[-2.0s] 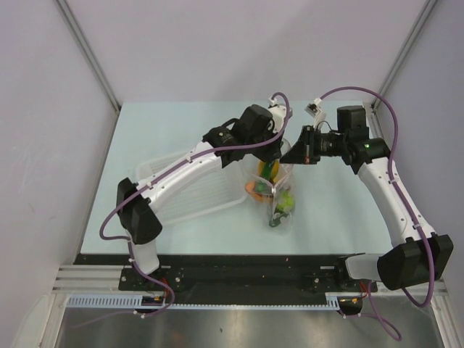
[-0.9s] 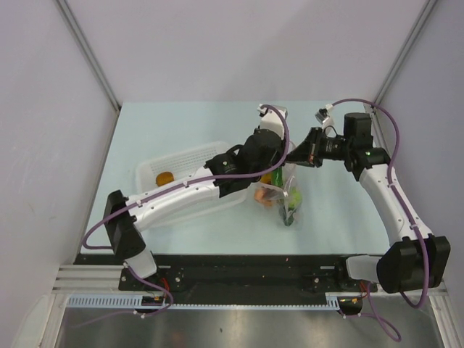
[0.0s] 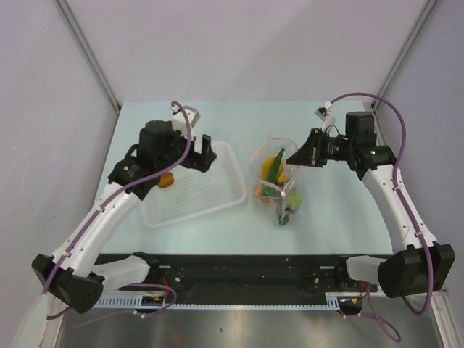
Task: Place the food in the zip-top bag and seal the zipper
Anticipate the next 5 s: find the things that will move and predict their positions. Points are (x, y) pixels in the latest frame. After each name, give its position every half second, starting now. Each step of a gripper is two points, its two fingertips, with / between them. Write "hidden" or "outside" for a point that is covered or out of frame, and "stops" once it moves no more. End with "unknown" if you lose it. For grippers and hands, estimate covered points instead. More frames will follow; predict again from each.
clear zip-top bag: (276, 181) (276, 183) (276, 183) (276, 183) (276, 183) (277, 184) (277, 188) (276, 193) (284, 185) (294, 174) (296, 173)
green cucumber: (274, 170) (273, 173) (273, 173) (273, 173) (273, 173) (273, 174) (271, 177) (269, 181) (284, 189) (301, 198) (307, 196)
round orange-brown fruit: (165, 179) (164, 180) (164, 181) (179, 168) (227, 122) (261, 157) (270, 171) (270, 178) (278, 179) (287, 179) (291, 177)
robot's left gripper: (193, 145)/(216, 155) (159, 168)/(175, 182) (161, 171)/(172, 185) (168, 181)/(175, 190) (233, 118)/(240, 132) (276, 161)/(282, 177) (260, 153)/(257, 183) (266, 197)/(262, 204) (286, 189)/(286, 189) (295, 167)/(295, 167) (296, 167)/(296, 167)
robot's right gripper: (287, 161)/(287, 161) (288, 165)/(288, 165) (288, 164)/(288, 164) (288, 164)/(288, 164) (287, 163)/(287, 163) (286, 164)/(286, 164) (286, 165)/(286, 165) (280, 177)/(280, 177) (287, 160)/(300, 145) (313, 192)/(327, 173) (320, 181)/(330, 170)

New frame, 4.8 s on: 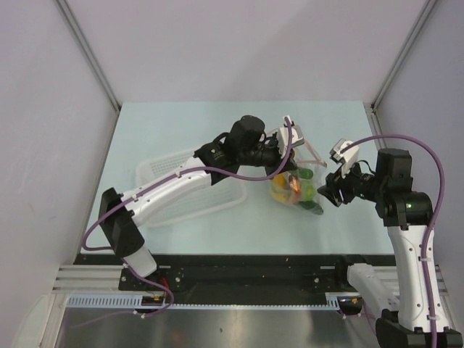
clear zip-top bag: (296, 173) (297, 173) (286, 184) (284, 193) (283, 198) (283, 203) stops
green cucumber: (304, 199) (310, 193) (300, 199) (296, 209) (296, 213) (297, 214) (298, 213) (299, 212) (297, 209) (296, 205) (293, 200)
round orange-brown fruit: (291, 178) (292, 176) (282, 187) (279, 187) hidden hidden hidden hidden hidden (281, 198) (281, 196)
robot's left gripper: (297, 167)/(297, 167) (295, 167)/(295, 167) (287, 172)/(287, 172) (280, 184)/(280, 184) (273, 169)/(276, 189) (306, 178)/(302, 198) (308, 190)/(307, 192) (303, 189)/(303, 190) (296, 186)/(296, 186) (296, 183)/(296, 184) (287, 182)/(287, 182)
robot's right gripper: (318, 189)/(328, 178) (318, 163)/(318, 163) (299, 165)/(299, 165) (302, 182)/(302, 182) (303, 186)/(303, 186) (305, 189)/(305, 189) (305, 191)/(305, 191) (306, 192)/(306, 192) (306, 190)/(307, 188) (299, 186)/(301, 178) (307, 182)/(307, 182)

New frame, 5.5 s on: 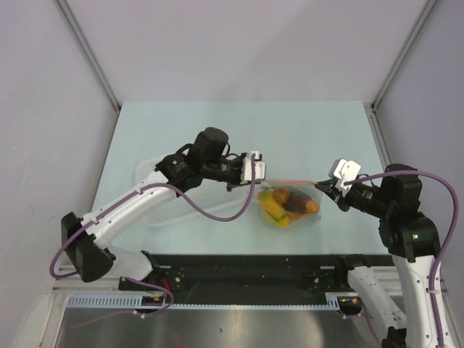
clear zip-top bag: (288, 202) (286, 198) (284, 195) (283, 194) (284, 193) (284, 192) (284, 195) (283, 198) (282, 198) (280, 194) (280, 194)
green cucumber: (291, 196) (288, 194) (284, 191) (283, 190) (283, 190) (283, 190) hidden hidden hidden hidden hidden
round orange-brown fruit: (281, 194) (281, 192) (281, 190) (281, 189) (281, 189) (282, 189) (281, 191) (279, 193) (277, 192) (275, 186) (275, 187)
robot's left gripper: (260, 180)/(260, 181) (237, 172)/(237, 172) (237, 168)/(237, 169) (236, 158)/(239, 177) (243, 159)/(245, 177) (250, 174)/(250, 174) (259, 171)/(259, 172) (259, 173)/(259, 174) (257, 182)/(257, 183) (256, 178)/(256, 179) (254, 176)/(254, 177)
robot's right gripper: (316, 183)/(316, 183) (319, 182)/(319, 182) (319, 179)/(319, 179) (319, 177)/(319, 177) (320, 177)/(320, 177) (320, 177)/(321, 176) (293, 179)/(304, 147) (261, 196)/(265, 167) (268, 178)/(268, 178) (267, 182)/(273, 161) (259, 182)/(264, 159)

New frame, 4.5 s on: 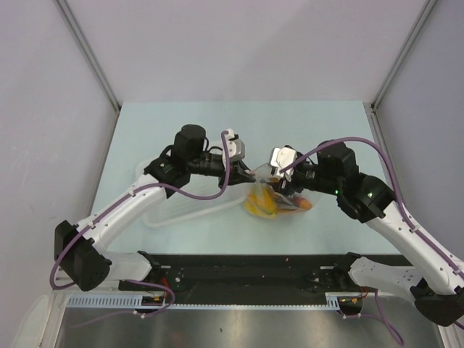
clear zip-top bag: (280, 194) (280, 194) (280, 194) (279, 195) (279, 197) (278, 198) (278, 199) (277, 200) (277, 201) stops
round orange-brown fruit: (276, 186) (275, 187) (274, 188) (273, 190) (273, 192) (272, 193) (272, 194) (270, 196) (269, 197) (270, 200) (272, 203)
robot's left gripper: (256, 178)/(256, 179) (254, 176)/(254, 177) (248, 171)/(248, 183) (252, 165)/(253, 176) (257, 172)/(257, 185) (257, 178)/(257, 178) (257, 179)/(257, 179) (256, 179)/(256, 179) (254, 180)/(254, 180) (259, 175)/(259, 176) (249, 168)/(249, 168)
robot's right gripper: (268, 182)/(273, 161) (259, 182)/(264, 158) (264, 170)/(264, 170) (265, 174)/(265, 174) (265, 174)/(265, 174) (257, 188)/(259, 167) (249, 177)/(249, 170) (253, 174)/(253, 172) (258, 175)/(258, 173) (258, 175)/(259, 173) (265, 177)/(266, 175)

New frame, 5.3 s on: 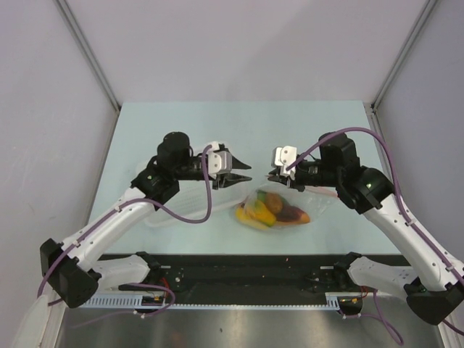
clear zip-top bag: (280, 204) (279, 203) (278, 203) (275, 202) (273, 205) (271, 207) (270, 210) (270, 210) (270, 210) stops
round orange-brown fruit: (273, 202) (272, 200) (269, 200) (266, 200) (264, 202) (262, 203) (260, 204) (262, 205) (263, 206) stops
robot's left gripper: (252, 169)/(252, 178) (266, 177)/(266, 183) (257, 177)/(257, 177) (250, 180)/(250, 180) (260, 169)/(260, 188) (266, 187)/(266, 187) (261, 189)/(261, 189) (267, 176)/(267, 197) (276, 189)/(276, 189) (264, 167)/(264, 195) (269, 168)/(266, 195)
robot's right gripper: (269, 177)/(269, 175) (264, 179)/(264, 177) (265, 177)/(266, 175) (274, 179)/(274, 177) (270, 183)/(270, 180) (268, 187)/(268, 185) (274, 189)/(274, 187) (276, 188)/(277, 186) (277, 190)/(277, 188) (284, 188)/(285, 186) (279, 188)/(279, 186)

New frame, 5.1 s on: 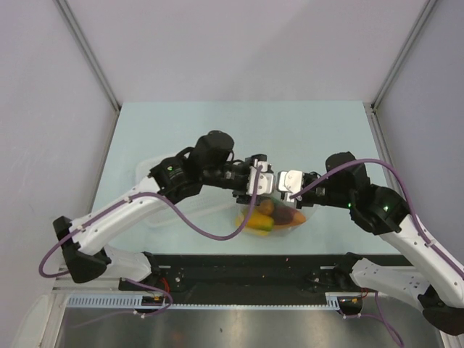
round orange-brown fruit: (266, 207) (269, 207) (271, 208) (270, 209) (268, 209) (265, 203) (260, 201) (256, 201) (257, 202) stops
robot's left gripper: (273, 174)/(270, 198) (272, 188)/(272, 188) (266, 189)/(266, 190) (259, 191)/(259, 191) (258, 191)/(258, 191) (254, 185)/(254, 185) (236, 192)/(236, 192) (236, 194)/(236, 194) (237, 193)/(237, 194) (259, 163)/(259, 188) (289, 192)/(288, 209)
robot's right gripper: (278, 188)/(278, 186) (283, 191)/(283, 188) (285, 191)/(285, 188) (301, 198)/(302, 196) (318, 203)/(319, 200) (320, 212)/(333, 187) (303, 195)/(321, 173) (302, 193)/(310, 173) (304, 188)/(304, 188) (303, 192)/(303, 192) (300, 193)/(300, 193)

